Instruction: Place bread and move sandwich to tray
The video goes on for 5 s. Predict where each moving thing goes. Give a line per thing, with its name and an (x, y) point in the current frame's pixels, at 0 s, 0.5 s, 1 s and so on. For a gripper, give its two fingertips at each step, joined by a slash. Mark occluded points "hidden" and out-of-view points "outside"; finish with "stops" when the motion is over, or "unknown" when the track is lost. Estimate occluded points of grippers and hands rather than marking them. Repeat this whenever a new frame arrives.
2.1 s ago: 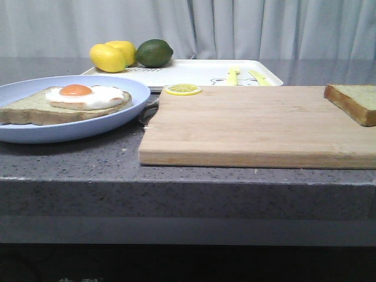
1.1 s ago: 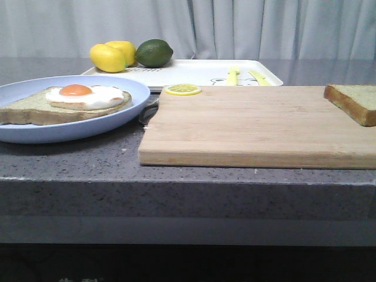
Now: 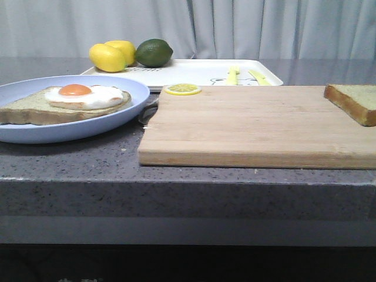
plain bread slice: (358, 103) (358, 103) (358, 103) (358, 103) (355, 103) (354, 99) (287, 14) (77, 25) (57, 88) (60, 89) (60, 89)
right gripper: outside outside outside outside outside outside outside (123, 0)/(141, 2) (87, 64)/(112, 72) (119, 49)/(139, 70) outside

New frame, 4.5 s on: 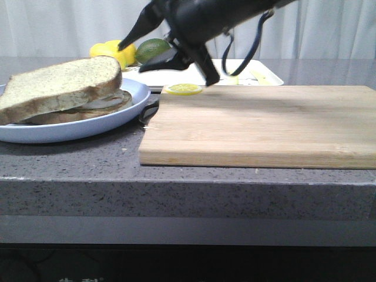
plain bread slice: (60, 89) (60, 89) (60, 89) (60, 89) (60, 89) (60, 89) (60, 88) (67, 79) (84, 56) (102, 33) (123, 29)
light blue plate: (66, 109) (66, 109) (66, 109) (66, 109) (66, 109) (66, 109) (66, 109) (72, 101) (87, 79) (102, 57) (122, 51)
bread slice with fried egg: (68, 106) (68, 106) (68, 106) (68, 106) (68, 106) (68, 106) (69, 106) (76, 98) (94, 76) (112, 55) (132, 50)
left gripper: outside outside outside outside outside outside outside (11, 86)/(5, 98) (27, 62)/(19, 71) (43, 37)/(33, 44) (66, 34)/(56, 39)

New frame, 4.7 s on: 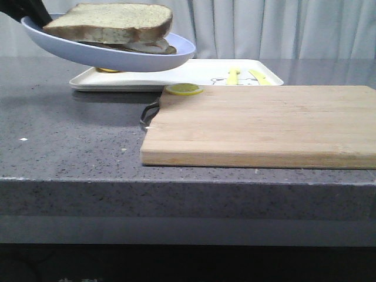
plain bread slice: (110, 23) (133, 34) (155, 45) (170, 52) (175, 54) stops
light blue plate: (109, 47) (132, 54) (155, 61) (171, 67) (175, 69) stops
bread slice with fried egg: (120, 45) (142, 53) (164, 61) (178, 67) (182, 67) stops
left gripper: (50, 26)/(39, 32) (79, 40)/(69, 45) (109, 55)/(100, 59) (130, 60)/(118, 67) (139, 52)/(116, 65) outside outside (19, 5)/(13, 15) outside outside outside

